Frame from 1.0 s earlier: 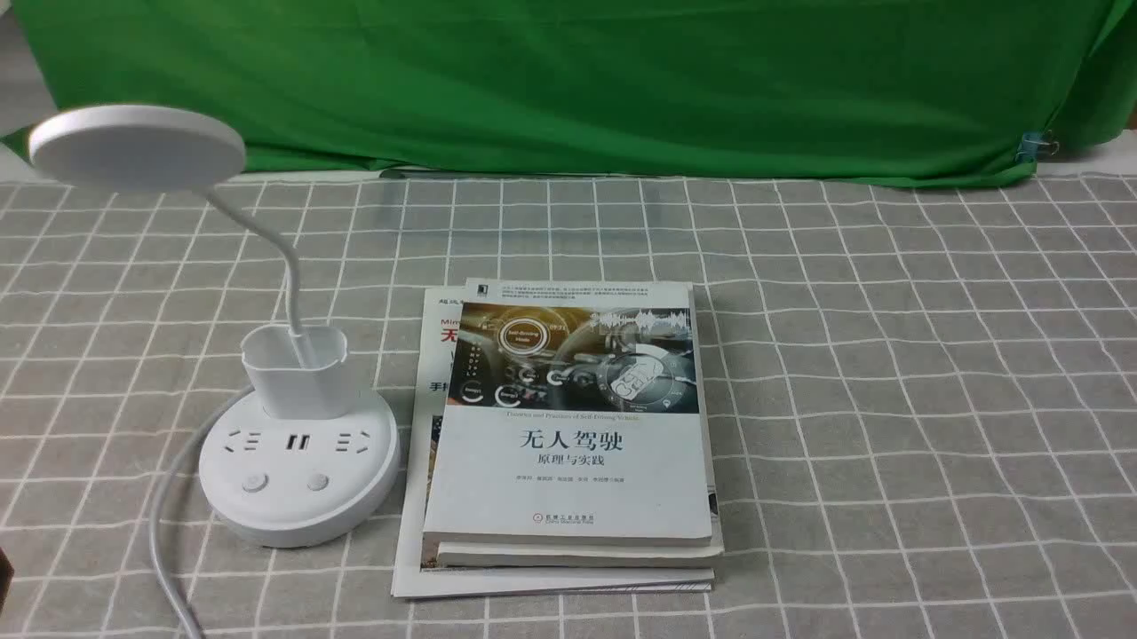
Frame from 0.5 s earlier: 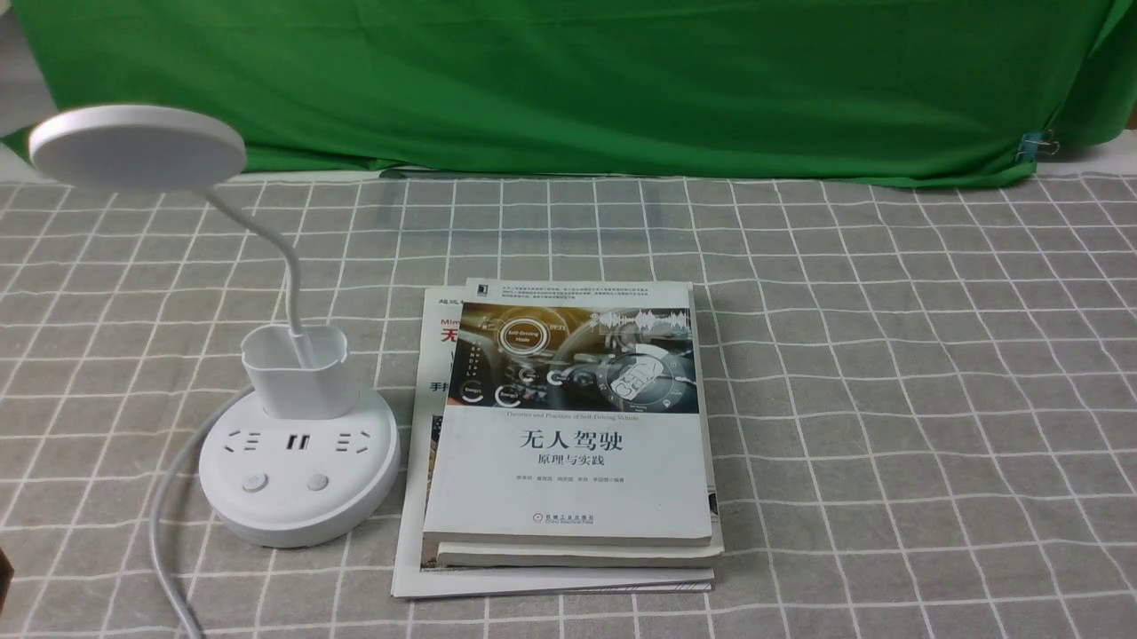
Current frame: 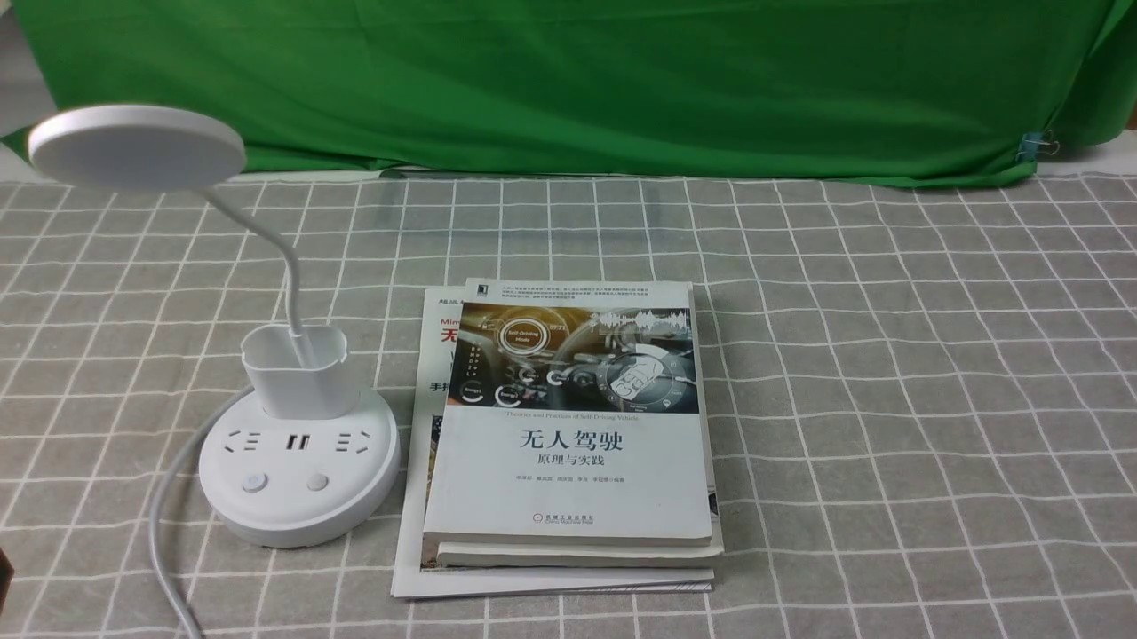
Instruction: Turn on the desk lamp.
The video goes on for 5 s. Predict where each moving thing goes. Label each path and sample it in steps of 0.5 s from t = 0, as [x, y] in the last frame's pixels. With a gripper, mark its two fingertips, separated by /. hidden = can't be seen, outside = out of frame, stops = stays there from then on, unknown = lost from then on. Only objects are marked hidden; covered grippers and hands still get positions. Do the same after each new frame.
robot's left gripper: outside outside outside outside outside [176, 510]/[180, 509] [303, 455]/[306, 455] [320, 452]/[323, 452] [324, 463]/[326, 463] [328, 456]/[331, 456] [319, 440]/[322, 440]

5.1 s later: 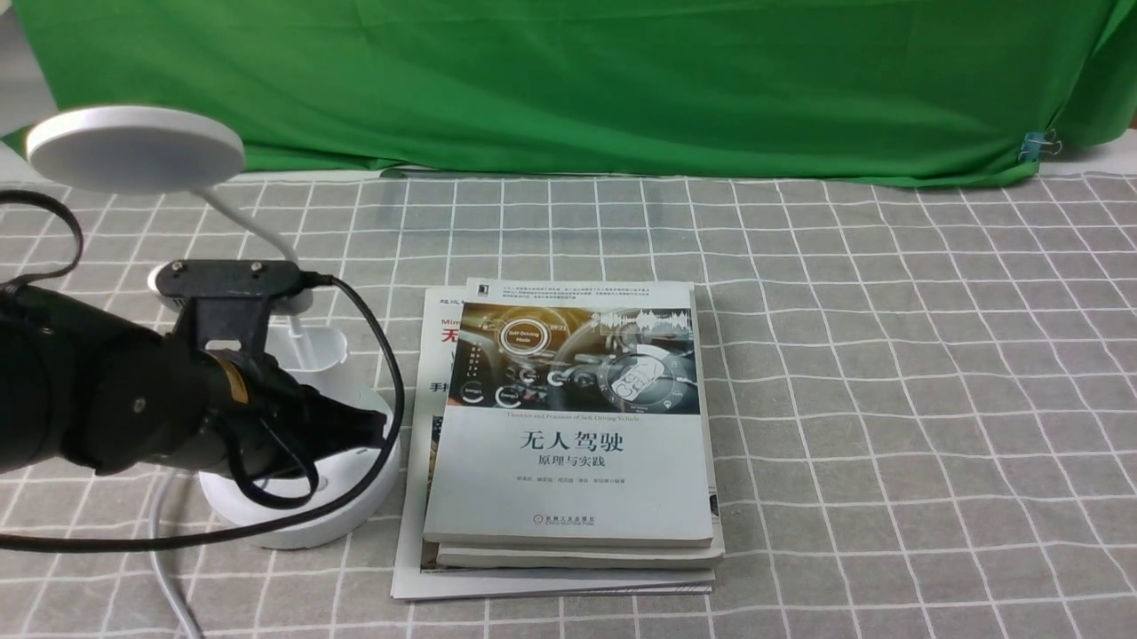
robot's left gripper: [319, 441]/[322, 441] [318, 453]/[321, 454] [320, 468]/[323, 469] [319, 466]/[322, 466] [221, 534]/[224, 535] [61, 473]/[65, 474] [16, 472]/[20, 473] [22, 454]/[26, 455] [72, 582]/[76, 583] stops

